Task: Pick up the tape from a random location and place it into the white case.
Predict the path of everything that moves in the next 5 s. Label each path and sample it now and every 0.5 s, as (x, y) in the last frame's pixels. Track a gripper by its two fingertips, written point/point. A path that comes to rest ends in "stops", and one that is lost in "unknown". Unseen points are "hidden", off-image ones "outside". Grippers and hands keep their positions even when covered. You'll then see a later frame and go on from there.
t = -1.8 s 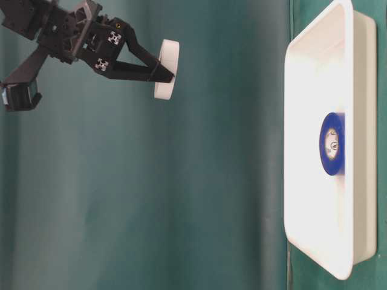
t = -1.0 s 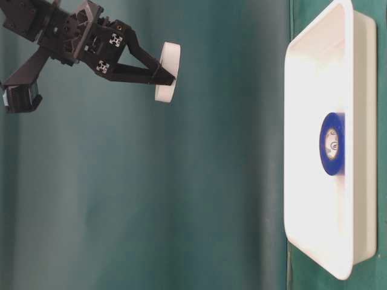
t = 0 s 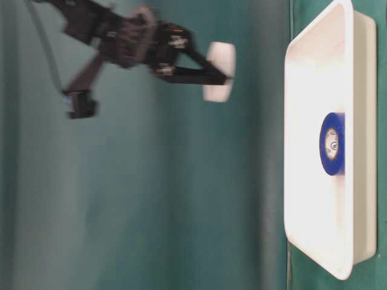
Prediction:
white tape roll: (220, 72) (263, 78) (307, 83) (323, 82) stops
right gripper: (229, 80)/(226, 79) (274, 86)/(271, 85) (320, 92)/(315, 92) (318, 90)/(315, 93) (247, 92)/(244, 95) (231, 95)/(228, 98) (223, 108)/(219, 112) (179, 78)/(177, 75) (129, 30)/(134, 13) outside outside

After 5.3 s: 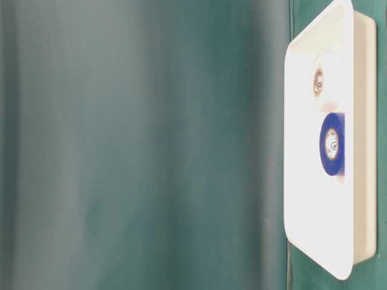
left gripper: outside outside outside (239, 289)/(226, 282) (234, 221)/(219, 183) (262, 168)/(239, 132) (342, 160)/(291, 126) (369, 155)/(311, 123) (379, 148)/(320, 120) (386, 143)/(332, 118) (386, 149)/(361, 123)

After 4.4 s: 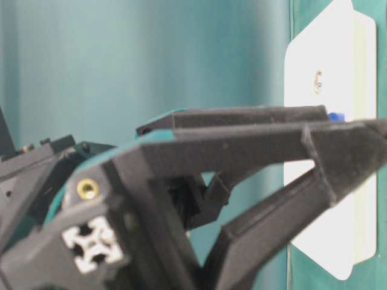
yellow tape roll: hidden hidden hidden hidden hidden hidden hidden hidden (327, 245) (210, 254) (135, 256)
left gripper: (386, 143)/(327, 117) (386, 146)/(355, 121) (386, 163)/(386, 130) outside outside outside outside outside (351, 257)/(327, 233) (239, 257)/(223, 239) (166, 254)/(157, 238)

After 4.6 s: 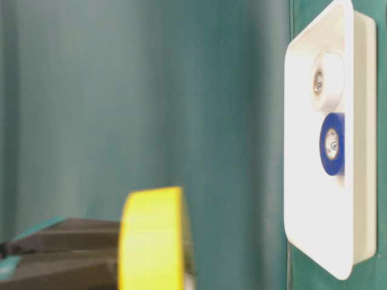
yellow tape roll: (156, 259) (127, 255) (119, 252) (120, 251) (120, 251) hidden (127, 286) (142, 243) (149, 218) (149, 213) (150, 212)
left gripper: (187, 257)/(175, 242) (158, 253)/(150, 237) (149, 250)/(143, 234) (149, 249)/(143, 233) (148, 258)/(142, 246) (146, 277)/(140, 272) (149, 286)/(143, 285) (159, 244)/(155, 236) (162, 220)/(158, 215) (161, 215)/(156, 211) (161, 215)/(157, 211)

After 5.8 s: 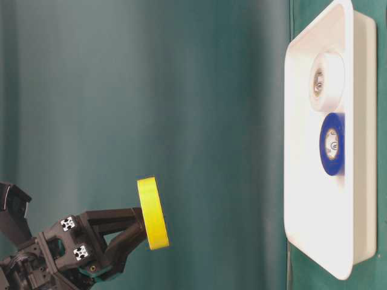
yellow tape roll: (153, 213) (209, 213) (265, 213) (291, 213) (297, 213) (332, 207) stops
right gripper: outside outside outside outside outside outside outside outside outside (204, 1)/(209, 0) (191, 4)/(196, 0)
left gripper: (163, 216)/(159, 213) (218, 217)/(212, 213) (272, 217)/(266, 214) (296, 217)/(290, 214) (301, 216)/(295, 213) (305, 211)/(291, 213) (293, 210)/(277, 208) (280, 209)/(263, 203) (269, 208)/(250, 199) (256, 226)/(239, 213) (204, 252)/(195, 234)

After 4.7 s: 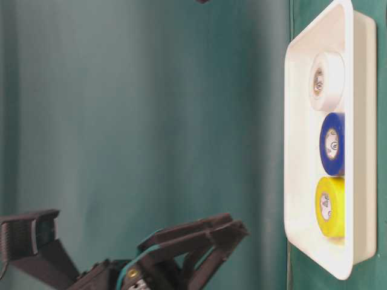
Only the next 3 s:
right gripper: (204, 1)/(209, 0) (184, 5)/(189, 0) outside outside outside outside outside
left gripper: (248, 231)/(232, 217) (180, 263)/(175, 243) outside outside outside outside outside

